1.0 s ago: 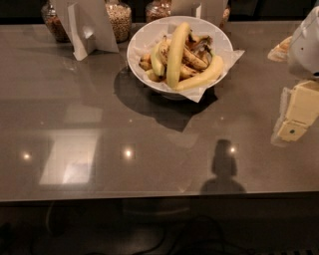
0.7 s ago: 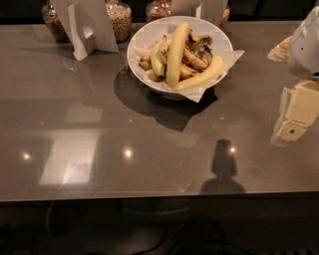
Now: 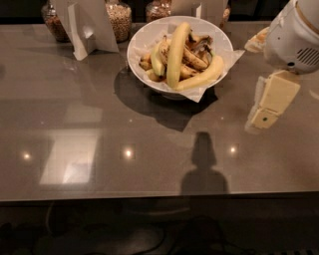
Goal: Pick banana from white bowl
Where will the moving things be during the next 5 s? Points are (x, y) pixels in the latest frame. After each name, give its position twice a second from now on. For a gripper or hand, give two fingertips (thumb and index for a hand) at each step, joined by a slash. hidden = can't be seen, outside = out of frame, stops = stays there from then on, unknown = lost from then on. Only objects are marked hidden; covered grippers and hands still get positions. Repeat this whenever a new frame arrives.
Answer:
robot gripper: (246, 48)/(251, 131) (219, 37)/(214, 114) (209, 32)/(203, 107) (197, 26)/(203, 102) (168, 16)/(199, 88) (147, 6)/(194, 79) (148, 2)/(194, 72) (148, 0)/(196, 64) (142, 0)/(195, 55) (136, 0)/(196, 54) (129, 1)/(200, 55)

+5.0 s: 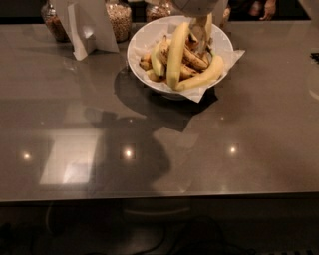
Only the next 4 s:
robot gripper: (129, 1)/(200, 55) (144, 23)/(195, 54) (161, 38)/(185, 51) (161, 39)/(188, 53) (161, 40)/(191, 56) (163, 42)/(191, 57) (169, 46)/(186, 54) (169, 41)/(188, 50) (168, 33)/(186, 45)
human hand: (260, 19)/(267, 20) (280, 17)/(287, 20) outside outside outside outside outside outside outside

